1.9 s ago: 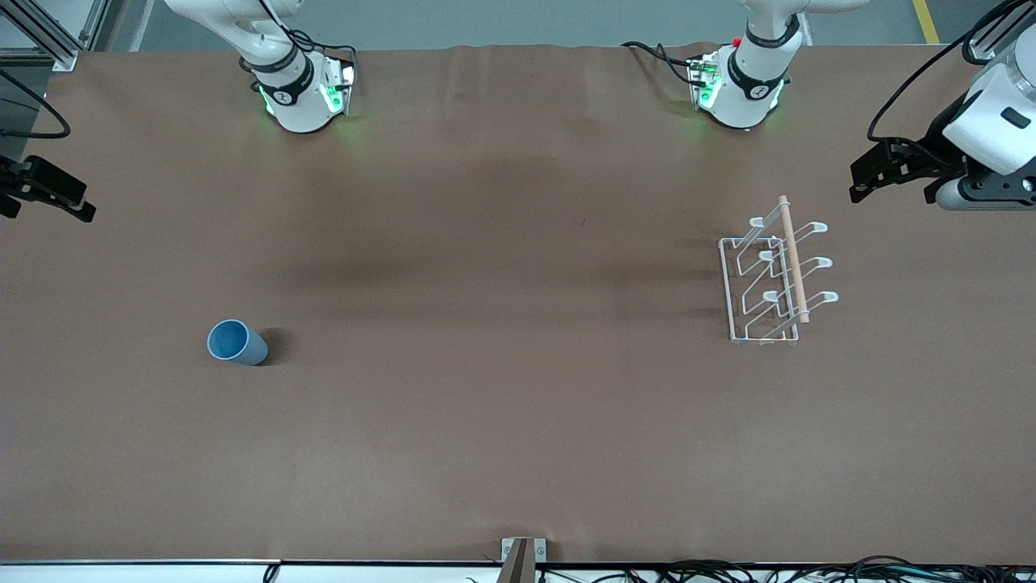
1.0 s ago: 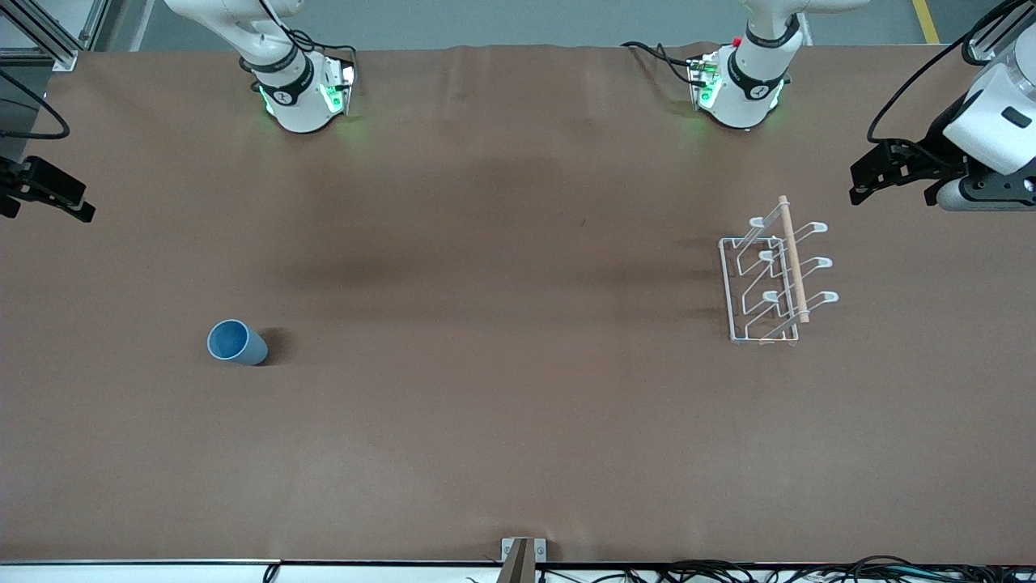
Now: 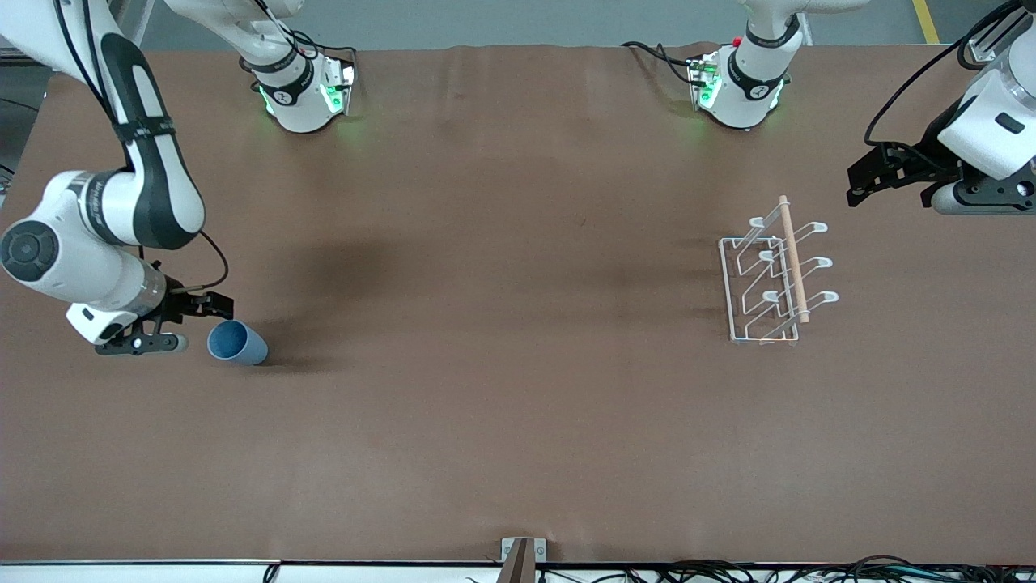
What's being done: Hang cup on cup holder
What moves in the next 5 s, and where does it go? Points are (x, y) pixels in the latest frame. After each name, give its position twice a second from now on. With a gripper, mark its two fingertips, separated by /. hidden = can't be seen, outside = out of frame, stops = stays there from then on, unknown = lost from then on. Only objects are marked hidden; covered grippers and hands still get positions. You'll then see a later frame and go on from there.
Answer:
blue cup: (236, 342) (239, 339) (242, 337) (265, 334) (329, 302) (418, 233) (467, 184) (501, 179) (523, 177) (532, 185) (547, 196)
robot's left gripper: (852, 201)/(921, 202) (851, 201)/(919, 202) (849, 203)/(916, 204) (847, 204)/(915, 205) (846, 204)/(914, 206) (787, 179)/(844, 216) (638, 130)/(666, 185) (550, 143)/(572, 196) (526, 139)/(547, 190) (517, 154)/(533, 193) (539, 170)/(557, 208)
robot's right gripper: (182, 318)/(228, 315) (191, 331)/(236, 327) (213, 337)/(239, 334) (232, 341)/(234, 341) (312, 318)/(315, 317) (409, 221)/(410, 220) (458, 188)/(459, 187) (511, 179)/(511, 178) (514, 181)/(515, 181) (517, 183)/(518, 182) (518, 191)/(524, 187)

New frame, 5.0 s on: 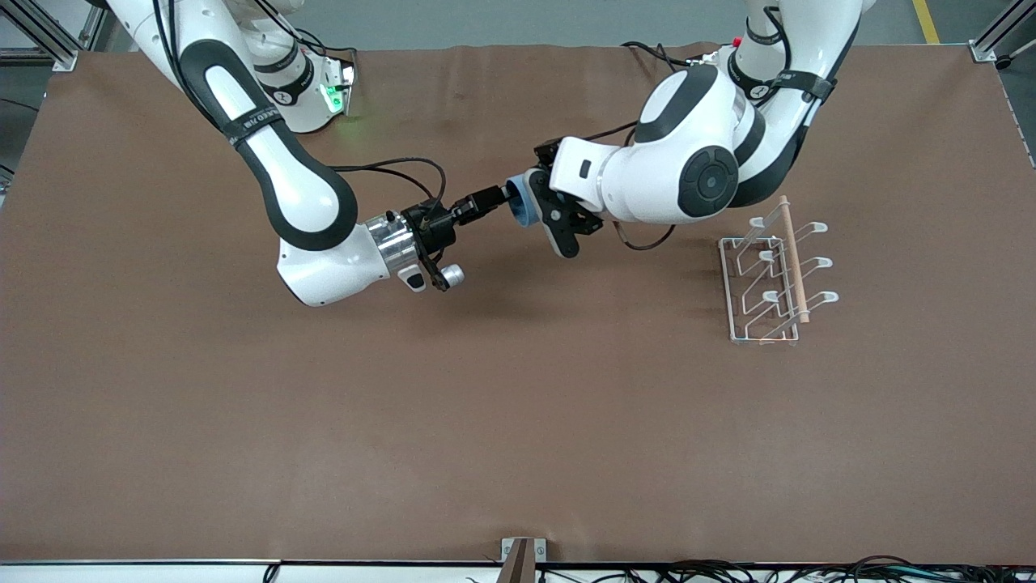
blue cup: (542, 194) (621, 227) (693, 249) (761, 267) (780, 281) (785, 288) (779, 286) (770, 291) (763, 296) (760, 300) (758, 303)
robot's left gripper: (535, 168)/(553, 207) (624, 210)/(642, 247) (717, 221)/(730, 260) (776, 253)/(782, 290) (796, 269)/(796, 307) (807, 276)/(806, 314) (801, 272)/(800, 308) (789, 274)/(787, 311) (789, 275)/(794, 317) (775, 270)/(819, 294) (754, 253)/(815, 264)
robot's right gripper: (518, 189)/(524, 185) (493, 205)/(513, 199) (375, 266)/(415, 265) (193, 329)/(245, 329) (59, 289)/(122, 291) (3, 239)/(73, 244) (7, 240)/(76, 245) (4, 239)/(74, 245) (14, 243)/(85, 248) stops

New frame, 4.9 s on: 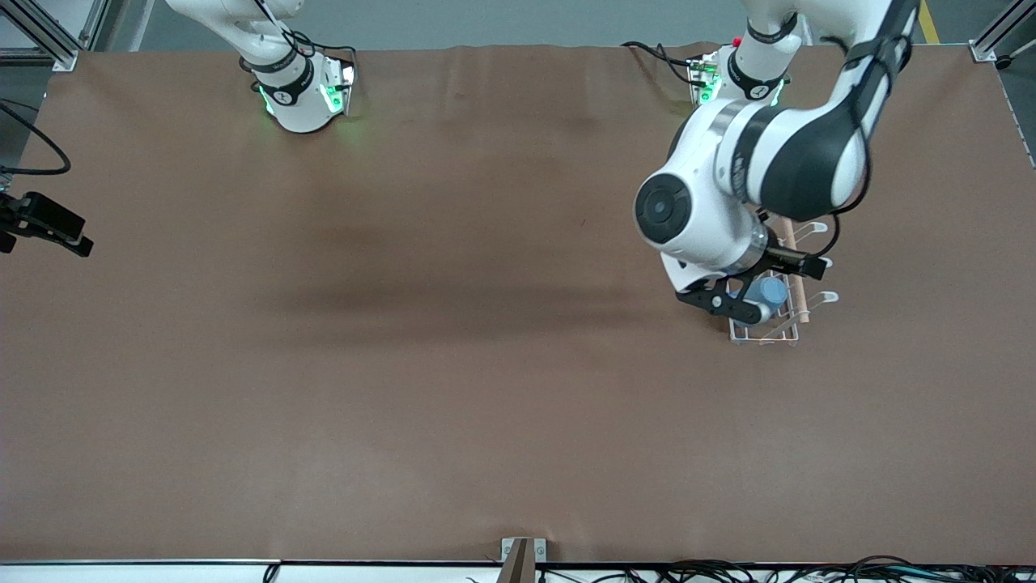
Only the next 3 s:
robot's left gripper: (754, 257)/(811, 271) (778, 230)/(848, 237) (789, 231)/(858, 236) (813, 238)/(882, 242) (855, 237)/(924, 237) (912, 200)/(987, 201) (909, 171)/(985, 175)

